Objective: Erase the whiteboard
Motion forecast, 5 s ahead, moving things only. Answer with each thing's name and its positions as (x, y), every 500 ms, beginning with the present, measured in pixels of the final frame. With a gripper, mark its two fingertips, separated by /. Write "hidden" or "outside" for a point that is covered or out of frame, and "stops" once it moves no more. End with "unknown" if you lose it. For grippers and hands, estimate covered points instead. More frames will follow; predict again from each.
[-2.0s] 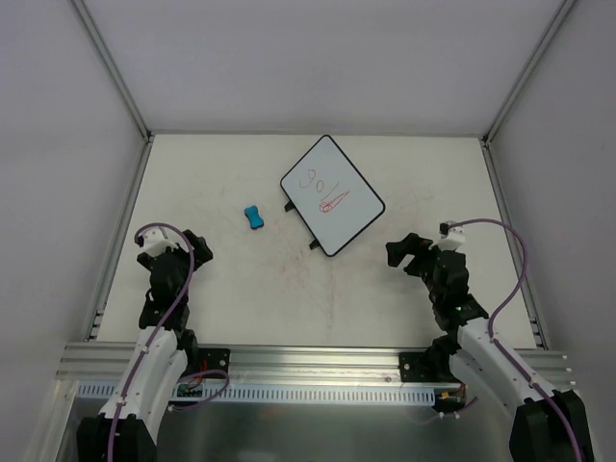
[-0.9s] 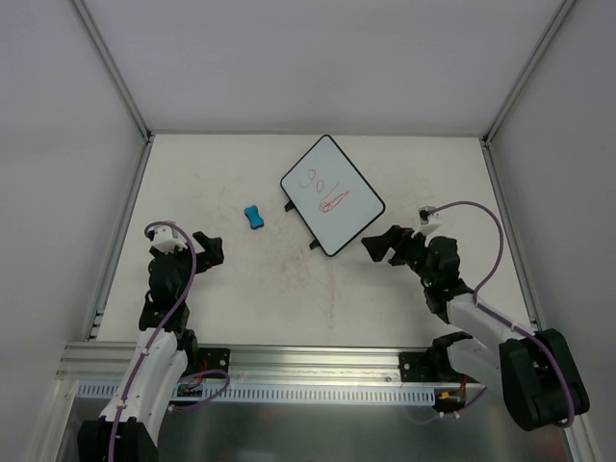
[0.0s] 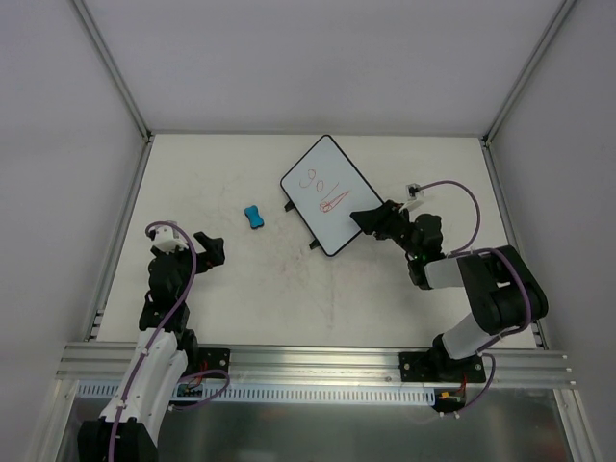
left gripper: (196, 234)/(220, 240) (194, 229)/(222, 235) (201, 194)/(230, 210) (203, 188)/(235, 206) (222, 186)/(243, 208) (251, 204)/(235, 220) (263, 212)/(235, 224) (264, 208)/(239, 218) (263, 209)/(238, 218) (264, 213)/(243, 221) (261, 214)/(246, 219)
right gripper: (352, 216)/(371, 233) (354, 213)/(367, 226) (355, 213)/(363, 222) stops

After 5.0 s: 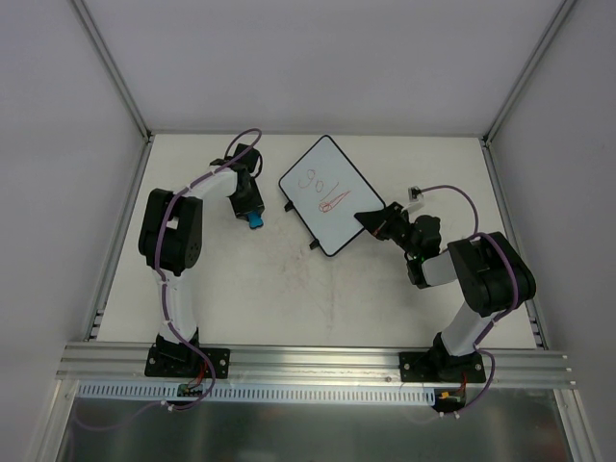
blue bone-shaped eraser: (253, 217) (253, 217) (255, 217) (256, 217) (257, 216) (263, 191) (283, 172) (305, 162) (312, 167) (306, 169) (305, 169)
left gripper: (261, 214)/(246, 219) (261, 214)/(246, 219) (262, 212)/(247, 217) (264, 212)/(248, 217) (264, 212)/(249, 217) (269, 188)/(255, 193) (287, 168)/(277, 175) (307, 158)/(300, 165) (314, 163)/(306, 170) (308, 165)/(300, 172) (307, 166)/(299, 172)

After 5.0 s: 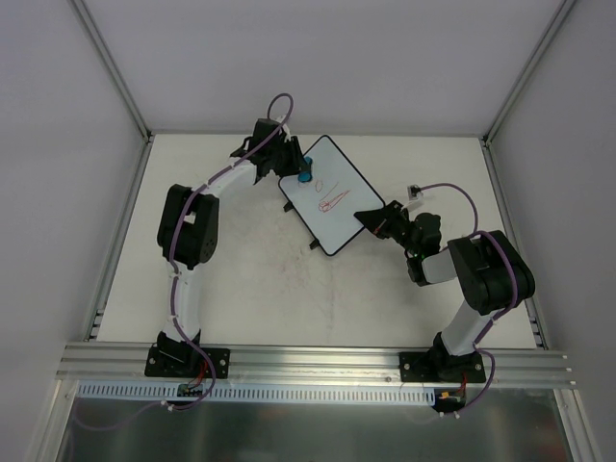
blue bone-shaped eraser: (305, 169) (324, 173) (336, 178) (326, 177) (303, 176) (295, 179) (301, 178) (327, 185) (341, 191) (347, 193) (346, 193)
left gripper: (307, 166)/(299, 172) (327, 170)/(318, 176) (338, 175)/(330, 181) (328, 174)/(320, 180) (305, 172)/(297, 180) (297, 174)/(289, 183) (303, 174)/(296, 182) (329, 182)/(321, 189) (343, 188)/(334, 194) (349, 191)/(341, 196) (348, 191)/(339, 196)

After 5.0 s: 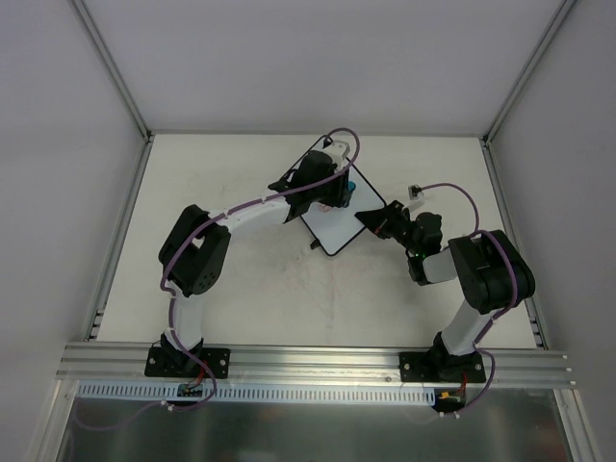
blue bone-shaped eraser: (346, 193) (320, 192) (315, 194) (326, 201) (333, 205) (344, 211) (351, 187) (299, 161) (260, 205) (252, 218) (248, 223)
left gripper: (348, 191)/(340, 196) (322, 189)/(314, 196) (317, 191)/(309, 198) (328, 198)/(320, 205) (335, 202)/(327, 208) (346, 208)/(337, 214) (353, 184)/(344, 189) (303, 158)/(293, 164) (267, 202)/(254, 206) (259, 216)/(245, 219) (256, 221)/(240, 223)

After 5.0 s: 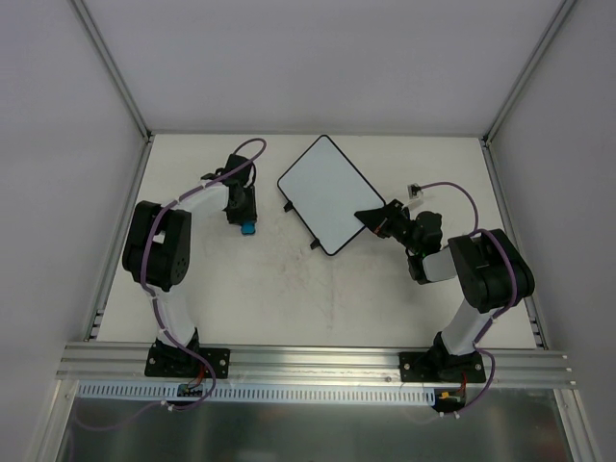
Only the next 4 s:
left gripper: (255, 220)/(241, 223) (258, 220)/(235, 226) (245, 201)/(249, 230) (234, 197)/(247, 231) (232, 199)/(247, 233) (229, 202)/(245, 235) (221, 209)/(241, 230) (219, 221)/(242, 238) (214, 230)/(239, 245)
right gripper: (355, 214)/(360, 218) (355, 214)/(360, 219) (354, 214)/(360, 219) (351, 215)/(363, 226) (347, 216)/(366, 231) (365, 230)/(382, 240) (388, 252)/(404, 257) (399, 271)/(415, 277) (400, 273)/(417, 280)

